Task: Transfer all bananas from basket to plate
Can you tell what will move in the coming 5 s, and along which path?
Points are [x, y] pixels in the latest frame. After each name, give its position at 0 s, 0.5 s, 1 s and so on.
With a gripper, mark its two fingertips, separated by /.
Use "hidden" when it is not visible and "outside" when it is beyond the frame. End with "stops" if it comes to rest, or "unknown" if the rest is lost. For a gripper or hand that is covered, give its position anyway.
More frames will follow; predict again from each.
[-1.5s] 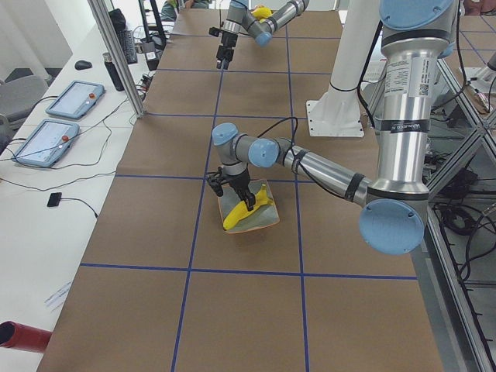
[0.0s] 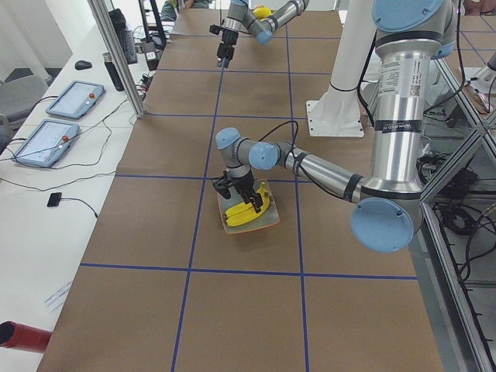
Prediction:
robot's left gripper: [258, 211]/[249, 204] [256, 198]/[244, 186] [244, 166]/[234, 153] [236, 144]/[228, 130] [233, 139]/[226, 124] [232, 138]/[225, 122] stops
robot's right gripper: [219, 66]/[226, 67] [219, 66]/[226, 67] [215, 56]/[222, 57] [220, 37]/[225, 36] [234, 17]/[238, 13] [248, 12]/[249, 4] [254, 13]/[255, 5] [256, 16]/[257, 7] [257, 17]/[258, 10] stops

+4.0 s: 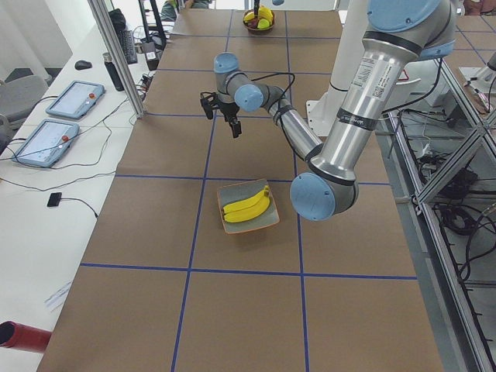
yellow banana: [260, 13] [259, 13] [259, 14] [259, 14] [253, 12] [247, 9] [237, 19] [226, 33] [216, 47] [224, 62] [231, 75]
robot's left gripper: [235, 137]/[228, 122] [235, 136]/[228, 121] [235, 136]/[228, 121] [235, 136]/[227, 121] [235, 135]/[227, 120] [233, 135]/[226, 119] [225, 135]/[220, 118] [221, 131]/[218, 112] [219, 124]/[217, 104] [223, 115]/[223, 95] [238, 103]/[240, 83]
robot's right gripper: [257, 17]/[258, 9] [257, 17]/[258, 11] [257, 17]/[257, 12] [256, 16]/[256, 12] [257, 12]/[257, 8] [249, 10]/[249, 6] [230, 11]/[231, 8] [215, 29]/[218, 27] [215, 47]/[217, 46] [223, 66]/[224, 67] [230, 75]/[231, 77]

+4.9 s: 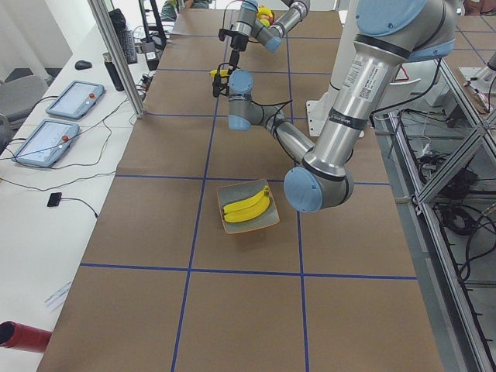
yellow banana: [230, 74] [237, 78] [242, 80] [245, 80] [248, 81] [250, 81] [251, 81] [251, 81] [248, 92] [237, 129] [229, 156]
robot's left gripper: [236, 104]/[238, 84] [248, 98]/[252, 78] [252, 97]/[257, 77] [254, 96]/[259, 77] [255, 95]/[260, 76] [256, 93]/[260, 75] [256, 91]/[260, 76] [259, 88]/[261, 79] [256, 94]/[257, 85] [248, 129]/[246, 121] [237, 155]/[233, 147]
robot's right gripper: [229, 74]/[230, 76] [236, 78]/[236, 80] [243, 80]/[243, 83] [246, 80]/[245, 83] [247, 79]/[246, 83] [249, 79]/[248, 83] [249, 79]/[249, 83] [249, 78]/[249, 82] [250, 64]/[250, 72] [242, 57]/[243, 64] [235, 55]/[237, 60]

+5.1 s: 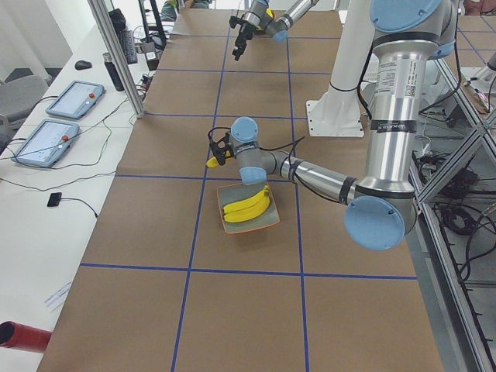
yellow banana: [228, 157] [231, 168] [234, 179] [236, 190] [239, 194] stops
robot's left gripper: [237, 158]/[232, 150] [240, 169]/[236, 162] [246, 185]/[243, 178] [248, 192]/[244, 185] [249, 195]/[245, 188] [250, 195]/[242, 178] [244, 178]/[238, 159] [237, 162]/[233, 143] [234, 161]/[230, 142] stops
robot's right gripper: [233, 54]/[235, 59] [226, 52]/[229, 55] [226, 53]/[228, 55] [226, 53]/[229, 56] [227, 53]/[229, 56] [227, 53]/[229, 56] [224, 47]/[226, 49] [225, 29]/[228, 28] [234, 10]/[237, 7] [254, 10]/[256, 6] [260, 13]/[262, 8]

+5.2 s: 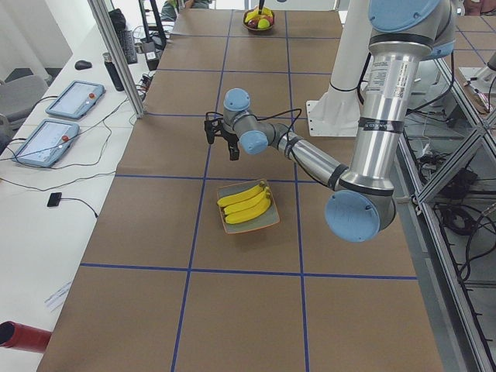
yellow banana: [260, 12] [258, 12] [257, 11] [255, 10] [235, 6] [217, 4] [214, 23] [211, 41] [219, 57] [228, 62] [233, 65]
robot's left gripper: [232, 159]/[228, 140] [232, 157]/[227, 139] [232, 155]/[227, 137] [231, 153]/[227, 134] [230, 148]/[226, 130] [224, 143]/[220, 125] [218, 132]/[213, 114] [215, 121]/[209, 102] [215, 102]/[208, 83] [224, 89]/[216, 69] [232, 79]/[225, 59]
robot's right gripper: [261, 14]/[262, 8] [261, 14]/[262, 9] [261, 13]/[262, 11] [259, 10]/[259, 7] outside [221, 4]/[222, 3] [205, 21]/[208, 21] [208, 42]/[212, 43] [224, 57]/[227, 60] [235, 65]/[237, 69] [238, 65]/[240, 70]

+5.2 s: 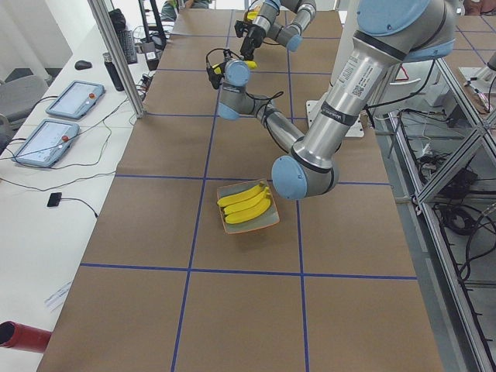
yellow banana: [236, 66] [236, 65] [236, 64] [236, 65] [236, 66] [232, 100] [231, 140] [232, 165] [233, 189] [235, 214] [244, 220]
robot's left gripper: [234, 76]/[227, 56] [236, 74]/[229, 54] [236, 74]/[230, 56] [234, 69]/[231, 60] [234, 72]/[231, 64] [232, 100]/[229, 91] [229, 148]/[227, 139] [241, 197]/[239, 187] [238, 215]/[236, 205] [237, 219]/[234, 210] [245, 229]/[242, 220]
robot's right gripper: [239, 65]/[240, 69] [239, 63]/[241, 68] [239, 63]/[241, 68] [239, 63]/[241, 68] [239, 51]/[243, 64] [232, 49]/[236, 59] [224, 48]/[228, 54] [225, 44]/[227, 45] [225, 42]/[227, 41] [226, 42]/[228, 40] [226, 41]/[227, 37]

